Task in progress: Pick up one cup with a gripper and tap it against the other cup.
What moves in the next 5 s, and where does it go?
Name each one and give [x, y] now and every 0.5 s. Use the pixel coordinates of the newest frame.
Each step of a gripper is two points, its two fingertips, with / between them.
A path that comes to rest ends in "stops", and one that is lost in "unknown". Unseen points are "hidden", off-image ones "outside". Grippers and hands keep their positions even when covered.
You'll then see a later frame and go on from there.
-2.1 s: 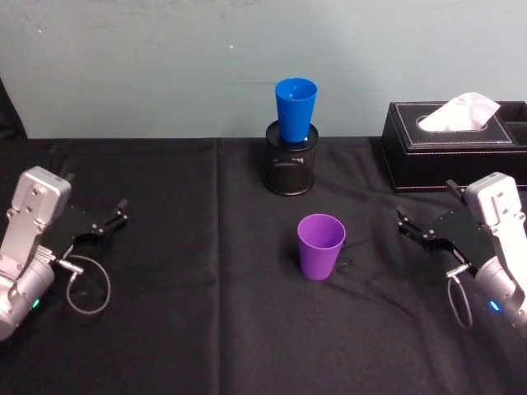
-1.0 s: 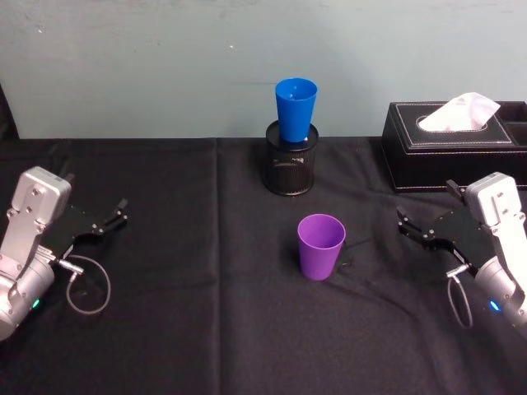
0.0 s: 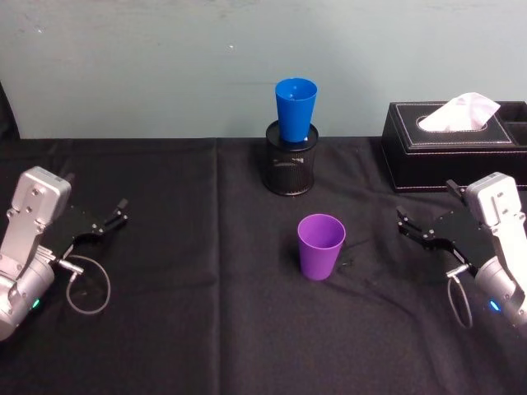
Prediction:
robot's right gripper: [401, 210]/[449, 185] [401, 210]/[449, 185] [401, 210]/[449, 185] [401, 201]/[450, 176] [386, 229]/[431, 199] [346, 276]/[381, 242] [319, 262]/[353, 230] [302, 245]/[336, 215] [293, 245]/[327, 215] [294, 249]/[328, 219] [296, 246]/[325, 220]

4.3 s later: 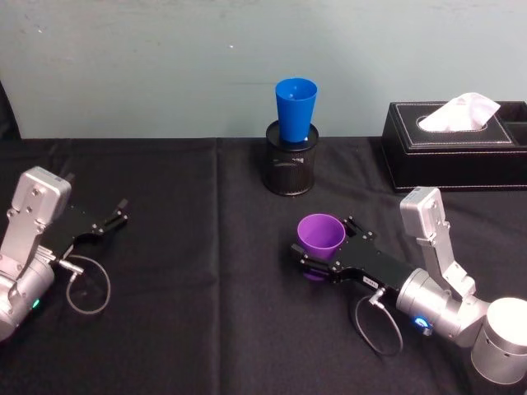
purple plastic cup: [319, 246] [319, 246] [318, 246] [318, 233] [320, 213] [321, 195] [323, 177] stops
robot's right gripper: [294, 248]/[328, 218] [294, 248]/[328, 218] [298, 244]/[323, 221] [298, 236]/[323, 214] [299, 198]/[325, 177] [301, 179]/[328, 157] [301, 173]/[327, 150] stops

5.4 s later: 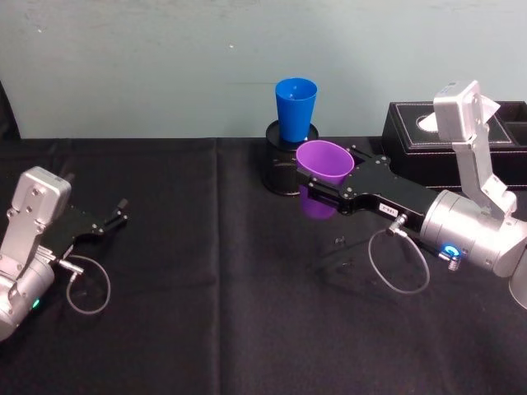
purple plastic cup: [322, 178] [322, 178] [322, 178] [317, 170] [309, 157] [301, 144] [300, 136] [299, 130] [299, 124] [299, 120] [299, 118]
robot's right gripper: [300, 173]/[327, 150] [300, 173]/[327, 150] [300, 173]/[327, 150] [291, 172]/[317, 149] [287, 154]/[314, 136] [281, 135]/[307, 120] [280, 128]/[306, 113] [279, 121]/[305, 107] [281, 112]/[307, 98] stops

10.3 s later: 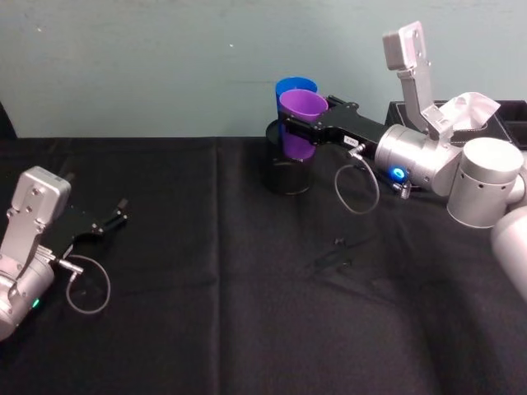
purple plastic cup: [301, 123] [297, 132] [298, 153] [307, 196] [310, 216] [311, 230] [312, 236] [312, 238] [313, 239] stops
robot's right gripper: [282, 115]/[308, 100] [277, 124]/[303, 107] [278, 148]/[303, 128] [288, 196]/[311, 171] [291, 227]/[311, 203] [291, 233]/[312, 210] [294, 233]/[315, 211] [293, 236]/[314, 212] [293, 235]/[314, 212] [291, 238]/[317, 209] [290, 240]/[319, 208]

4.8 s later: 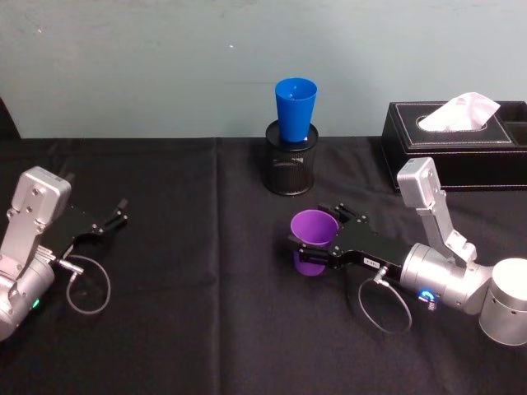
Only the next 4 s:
robot's right gripper: [290, 240]/[319, 208] [295, 217]/[326, 186] [337, 176]/[384, 158] [333, 202]/[378, 185] [336, 201]/[382, 184] stops

